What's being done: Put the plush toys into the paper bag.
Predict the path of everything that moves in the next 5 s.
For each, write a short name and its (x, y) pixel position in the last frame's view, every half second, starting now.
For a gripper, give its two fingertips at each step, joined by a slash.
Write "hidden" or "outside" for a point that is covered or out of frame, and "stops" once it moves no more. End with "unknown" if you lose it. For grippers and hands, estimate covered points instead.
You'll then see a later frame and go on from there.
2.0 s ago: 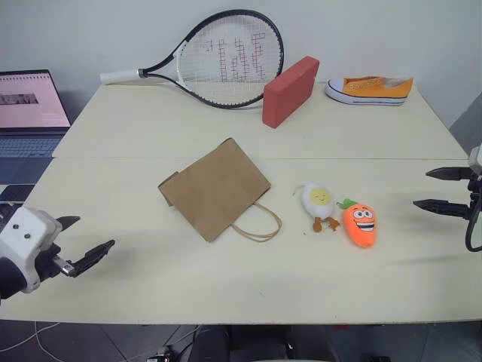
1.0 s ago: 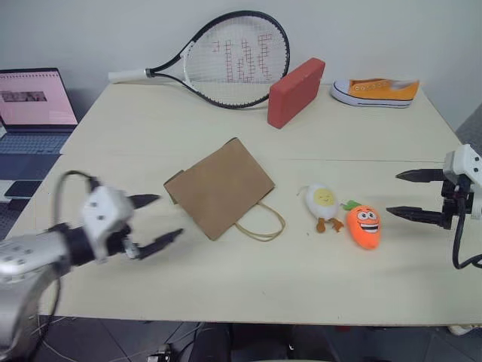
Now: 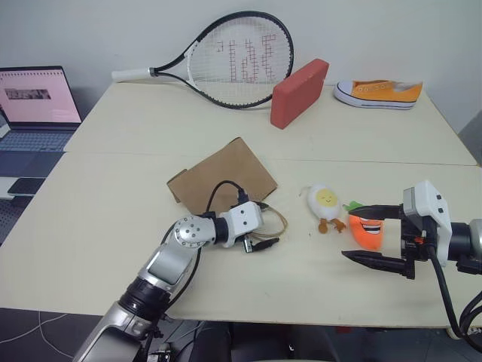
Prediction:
brown paper bag: (223, 189) (221, 187) (220, 186) (218, 184) (222, 187) (222, 188) (217, 184) (220, 167) (218, 182) (224, 182) (224, 182)
white egg plush toy: (325, 206) (325, 206) (325, 206) (325, 206) (326, 206) (324, 206) (322, 206) (322, 206) (322, 205) (322, 205) (316, 199)
left gripper: (268, 206)/(279, 240) (271, 204)/(279, 229) (272, 202)/(278, 216) (273, 199)/(276, 203) (273, 184)/(276, 187) (274, 178)/(277, 182) (248, 136)/(251, 140) (236, 58)/(239, 63) (251, 118)/(254, 121) (262, 152)/(265, 156) (260, 154)/(263, 157)
right gripper: (348, 213)/(341, 253) (346, 212)/(338, 253) (343, 211)/(336, 251) (340, 210)/(334, 250) (288, 206)/(282, 224) (249, 202)/(246, 209) (237, 199)/(233, 204) (235, 198)/(231, 203) (241, 193)/(237, 198) (281, 186)/(276, 194) (291, 187)/(287, 194)

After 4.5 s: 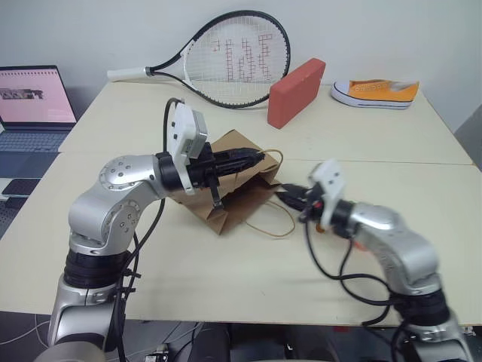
white egg plush toy: (322, 205) (316, 199) (309, 194) (298, 194) (259, 187) (241, 189) (242, 195) stops
orange carrot plush toy: (363, 226) (363, 226) (363, 226) (363, 226) (364, 226) (364, 226) (366, 227) (366, 227) (364, 226) (361, 226) (308, 214)
left gripper: (262, 152)/(265, 156) (260, 154)/(263, 157) (258, 155)/(261, 159) (257, 156)/(260, 160) (258, 149)/(261, 153) (260, 152)/(263, 155) (258, 151)/(261, 155) (261, 153)/(264, 156) (262, 153)/(265, 157) (260, 154)/(263, 158) (256, 143)/(259, 147)
right gripper: (281, 186)/(276, 194) (291, 187)/(287, 194) (301, 188)/(298, 195) (304, 192)/(302, 199) (261, 185)/(260, 192) (242, 186)/(240, 193) (254, 178)/(241, 201) (331, 186)/(315, 216) (382, 209)/(360, 230) (375, 221)/(364, 229) (319, 209)/(312, 216)

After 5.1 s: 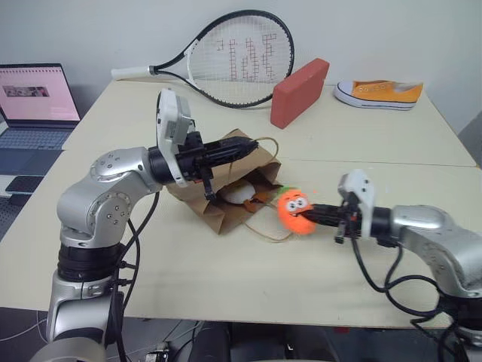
brown paper bag: (226, 181) (224, 180) (224, 179) (223, 179) (223, 179) (223, 179) (231, 172) (242, 164) (267, 170) stops
white egg plush toy: (240, 192) (238, 193) (238, 193) (237, 194) (237, 194) (237, 194) (242, 182) (247, 168) (283, 170) hidden hidden
orange carrot plush toy: (295, 211) (260, 203) (238, 197) (219, 191) (218, 191) (217, 191) (221, 183) (225, 174) (248, 183) stops
left gripper: (255, 140)/(258, 144) (257, 139)/(260, 143) (258, 138)/(261, 142) (258, 137)/(261, 140) (257, 137)/(260, 141) (255, 137)/(258, 141) (241, 122)/(245, 126) (225, 102)/(228, 106) (242, 96)/(246, 100) (250, 98)/(258, 109) (214, 96)/(235, 125)
right gripper: (306, 206)/(300, 213) (273, 193)/(264, 203) (254, 180)/(241, 193) (238, 169)/(221, 184) (262, 183)/(247, 203) (287, 198)/(273, 222) (297, 185)/(290, 196) (311, 164)/(309, 167) (332, 152)/(329, 155) (315, 143)/(311, 148) (344, 106)/(326, 126)

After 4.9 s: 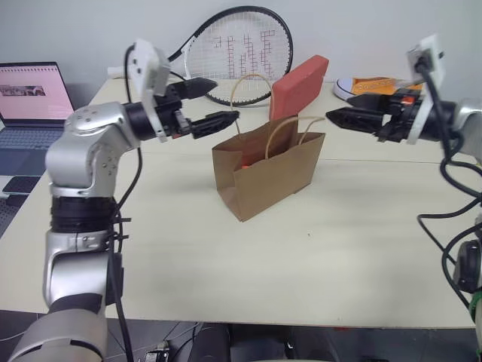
brown paper bag: (267, 168) (267, 168) (267, 168) (269, 169) (270, 170) (270, 169) (271, 172) (290, 183) (307, 201) (311, 208) (312, 207)
left gripper: (218, 84)/(240, 114) (197, 145)/(215, 169) (213, 152)/(230, 173) (221, 157)/(237, 182) (225, 161)/(240, 189) (229, 157)/(252, 179) (238, 164)/(247, 171) (252, 170)/(256, 173) (267, 179)/(270, 182) (249, 182)/(254, 192) (195, 173)/(207, 199)
right gripper: (346, 100)/(325, 115) (334, 130)/(328, 173) (312, 158)/(310, 202) (316, 163)/(313, 206) (318, 164)/(315, 207) (320, 157)/(314, 199) (318, 156)/(310, 199) (350, 167)/(340, 210) (390, 181)/(374, 224) (408, 182)/(390, 224) (418, 160)/(400, 201)

